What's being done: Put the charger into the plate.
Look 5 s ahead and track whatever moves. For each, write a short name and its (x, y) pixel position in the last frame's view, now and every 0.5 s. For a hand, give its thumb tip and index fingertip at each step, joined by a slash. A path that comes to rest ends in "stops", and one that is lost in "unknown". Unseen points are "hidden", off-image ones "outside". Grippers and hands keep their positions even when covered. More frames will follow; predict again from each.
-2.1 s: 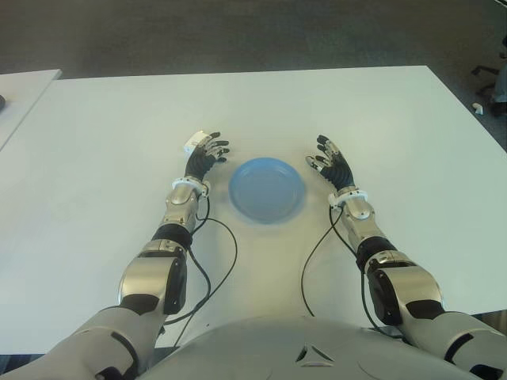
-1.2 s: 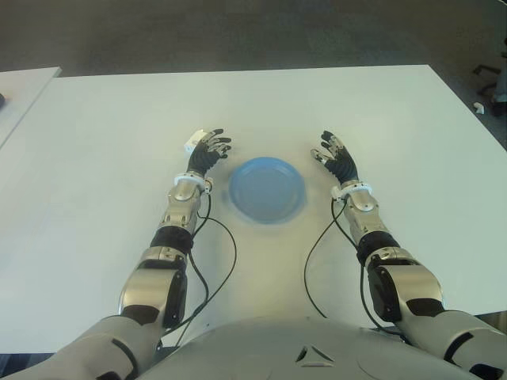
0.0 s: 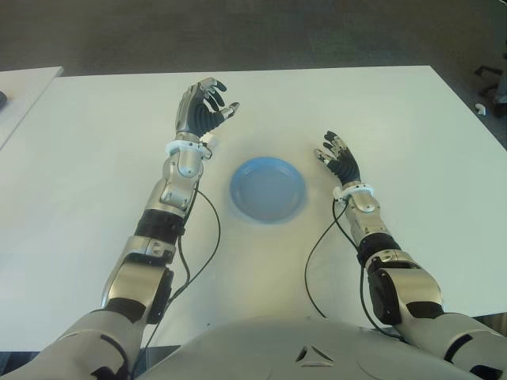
left robot hand: (238, 104)/(225, 89) (240, 108)/(222, 83) (240, 123)/(222, 95) (244, 128)/(224, 104) (239, 133)/(218, 112) (229, 141)/(206, 123) (218, 148)/(193, 134) (213, 153)/(188, 139) (215, 155)/(188, 140) (214, 155)/(188, 138) (213, 156)/(187, 136)
right robot hand: (315, 151)/(328, 131) (314, 151)/(327, 131) (315, 152)/(327, 132) (316, 153)/(328, 133) (318, 154)/(329, 134) (319, 155)/(330, 135) (321, 156)/(331, 136) stops

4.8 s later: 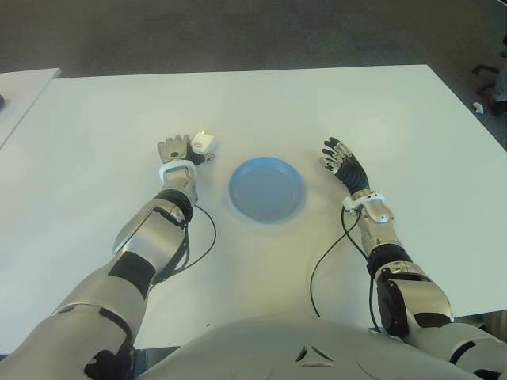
white charger: (204, 145) (204, 143) (196, 140) (194, 133) (214, 112) (234, 91) (260, 110) (267, 137) (269, 167) (269, 173) (265, 177)
left robot hand: (214, 156)/(188, 136) (212, 157)/(186, 135) (208, 149)/(180, 128) (209, 139)/(179, 118) (227, 121)/(197, 96) (246, 104)/(214, 74) (270, 121)/(243, 90) (278, 146)/(258, 113) (277, 178)/(263, 144) (277, 184)/(265, 150) (269, 189)/(268, 150)

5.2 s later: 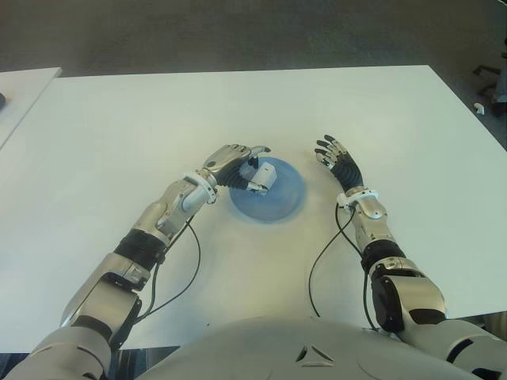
left robot hand: (266, 191)/(269, 150) (269, 180)/(268, 141) (268, 172)/(266, 133) (255, 148)/(250, 113) (224, 124)/(211, 98) (213, 134)/(197, 110) (218, 145)/(205, 121) (223, 156)/(212, 131) stops

